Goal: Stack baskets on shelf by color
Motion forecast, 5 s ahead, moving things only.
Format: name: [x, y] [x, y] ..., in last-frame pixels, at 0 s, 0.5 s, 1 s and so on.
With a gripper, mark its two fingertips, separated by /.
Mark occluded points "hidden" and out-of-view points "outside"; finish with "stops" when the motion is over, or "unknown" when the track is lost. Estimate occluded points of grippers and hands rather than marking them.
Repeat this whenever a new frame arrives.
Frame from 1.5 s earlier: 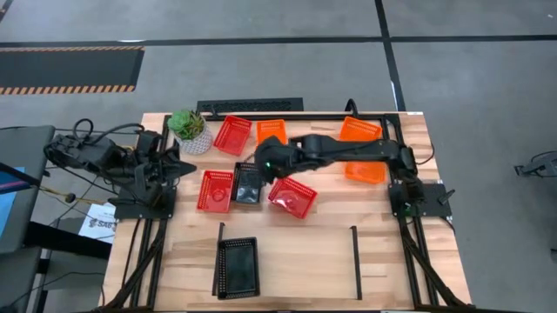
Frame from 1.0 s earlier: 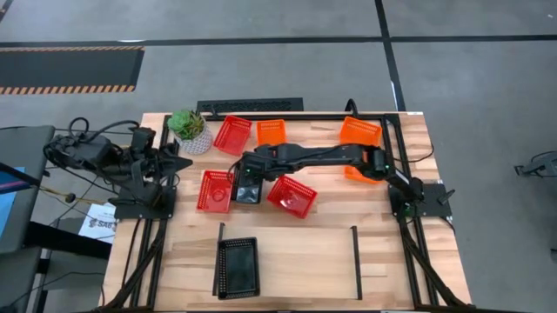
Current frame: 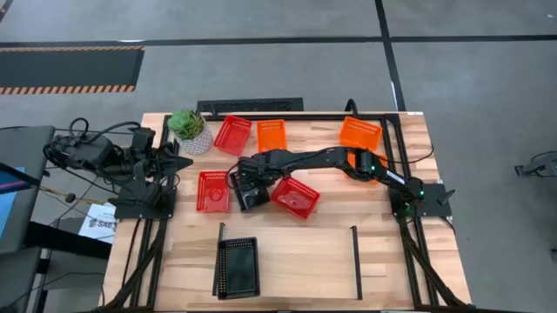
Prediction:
black plastic basket: [249, 189] [243, 203] [238, 217] [232, 231] [237, 262] [242, 271] [237, 271] stops
robot's left gripper: [194, 162]/[194, 162] [194, 163]/[194, 163] [194, 161]/[194, 161] [194, 155]/[194, 155] [195, 154]/[195, 154] [194, 148]/[194, 148] [195, 150]/[195, 150] [195, 150]/[195, 150] [195, 150]/[195, 150] [209, 183]/[209, 183] [212, 219]/[212, 219]
robot's right gripper: [261, 182]/[262, 182] [267, 151]/[267, 151] [267, 155]/[268, 155] [244, 224]/[245, 223] [245, 256]/[246, 255] [253, 253]/[254, 252] [244, 257]/[245, 257] [246, 259]/[249, 258] [248, 258]/[252, 256] [266, 241]/[270, 238] [280, 263]/[283, 259]

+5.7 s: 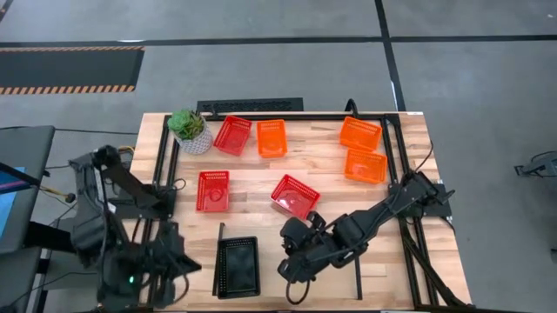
robot's left gripper: [200, 269]/[200, 269] [194, 302]/[194, 302] outside [235, 311]/[235, 311] [230, 297]/[230, 297] [234, 304]/[234, 304] [207, 184]/[208, 187] [185, 149]/[189, 154] [185, 149]/[189, 154] [189, 150]/[194, 155] [192, 150]/[197, 155]
robot's right gripper: [282, 245]/[284, 241] [282, 251]/[284, 247] [278, 263]/[280, 258] [282, 263]/[284, 259] [285, 268]/[287, 263] [302, 233]/[303, 228] [319, 178]/[325, 168] [299, 179]/[307, 169] [301, 180]/[308, 171] [302, 185]/[307, 176] [301, 193]/[306, 183]

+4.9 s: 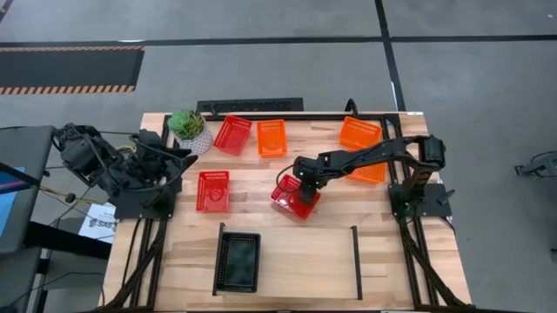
red plastic basket: [295, 197] [298, 194] [298, 163] [298, 189] [298, 215] [298, 238] [297, 253] [293, 256] [291, 266] stops
robot's left gripper: [192, 151]/[197, 156] [192, 148]/[198, 153] [192, 143]/[198, 148] [190, 136]/[197, 138] [191, 136]/[198, 139] [192, 138]/[198, 141] stops
robot's right gripper: [303, 193]/[308, 183] [304, 187]/[304, 186] [304, 160]/[304, 159] [319, 188]/[319, 188] [313, 207]/[313, 207] [309, 241]/[309, 241] [308, 250]/[308, 250] [305, 251]/[310, 250] [299, 259]/[308, 257] [303, 253]/[311, 250] [325, 275]/[329, 273]

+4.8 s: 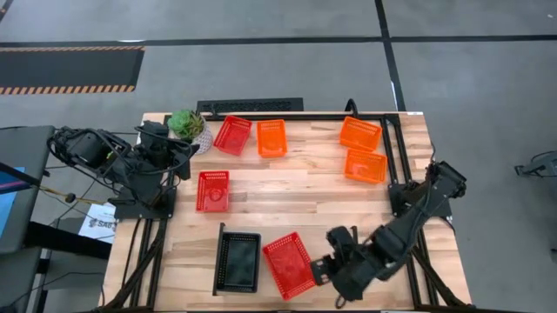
robot's left gripper: [193, 141]/[199, 145] [193, 141]/[199, 145] [195, 145]/[201, 149] [204, 152]/[211, 157] stops
robot's right gripper: [319, 268]/[325, 266] [317, 279]/[320, 278] [312, 277]/[315, 276] [296, 242]/[298, 240] [287, 242]/[288, 239] [284, 241]/[283, 237] [284, 248]/[283, 243] [288, 244]/[287, 240] [295, 240]/[294, 236] [304, 248]/[304, 244] [317, 276]/[317, 272]

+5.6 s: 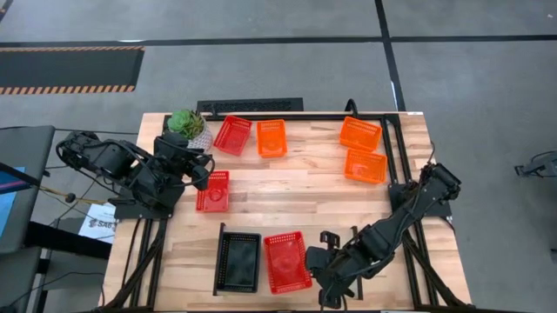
red plastic basket: [213, 191] [213, 191] [213, 191] [214, 191] [222, 192] [235, 193] [239, 194] [239, 194] [241, 191] [249, 177] [258, 163]
robot's left gripper: [204, 151]/[211, 155] [204, 150]/[211, 155] [208, 147]/[216, 151] [196, 173]/[203, 173] [198, 185]/[205, 185] [223, 180]/[229, 179] [220, 172]/[226, 172] [215, 172]/[221, 171] stops
robot's right gripper: [311, 277]/[311, 273] [306, 274]/[306, 270] [320, 237]/[321, 232] [329, 237]/[331, 229] [328, 237]/[331, 229] [323, 222]/[325, 214] [275, 179]/[278, 172] [253, 184]/[255, 178] [254, 189]/[259, 179] [260, 182]/[260, 182] [266, 154]/[266, 154]

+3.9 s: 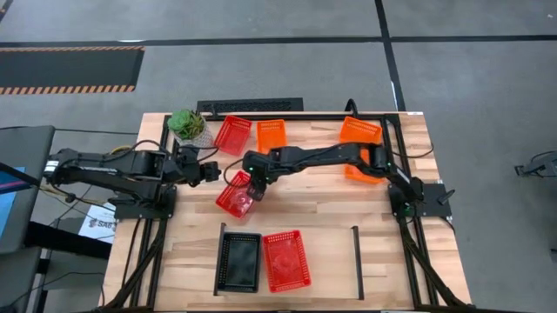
red plastic basket: [239, 194] [248, 180] [256, 166] [266, 176] [279, 222] [291, 260] stops
robot's right gripper: [253, 187]/[259, 177] [258, 183]/[259, 183] [260, 162]/[260, 162] [288, 157]/[288, 156] [284, 220]/[284, 220] [291, 232]/[291, 232] [293, 234]/[292, 232] [295, 235]/[294, 233] [296, 238]/[292, 229] [294, 240]/[288, 230] [309, 243]/[306, 233]

